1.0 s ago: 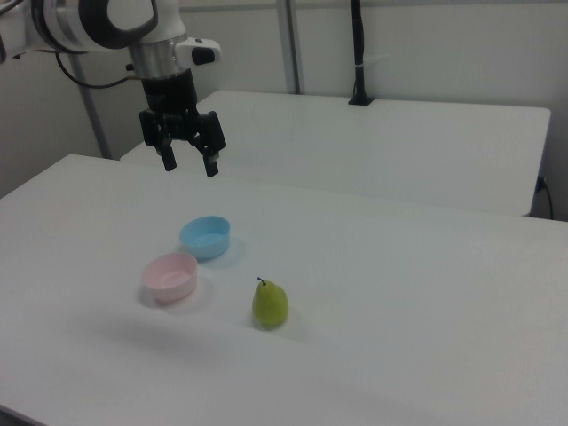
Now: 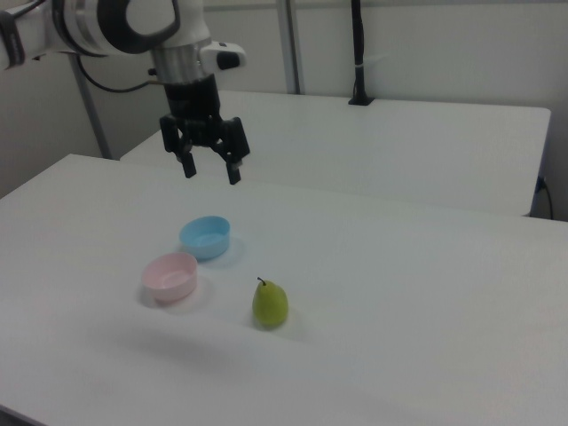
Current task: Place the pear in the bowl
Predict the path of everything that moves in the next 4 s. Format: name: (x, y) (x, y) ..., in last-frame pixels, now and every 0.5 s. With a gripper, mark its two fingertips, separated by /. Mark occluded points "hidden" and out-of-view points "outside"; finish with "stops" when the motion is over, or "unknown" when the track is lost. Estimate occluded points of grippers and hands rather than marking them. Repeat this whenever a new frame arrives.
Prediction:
green pear: (271, 304) (271, 304) (271, 304) (271, 304) (260, 291) (237, 266) (203, 266) (169, 266) (165, 272)
gripper: (234, 182)/(194, 177) (266, 231)/(226, 224) (277, 279)/(238, 271) (285, 303)/(253, 297) (285, 300)/(258, 295) (245, 263)/(217, 260) (181, 245)/(157, 241) (174, 260)/(150, 257) (179, 271)/(152, 267)

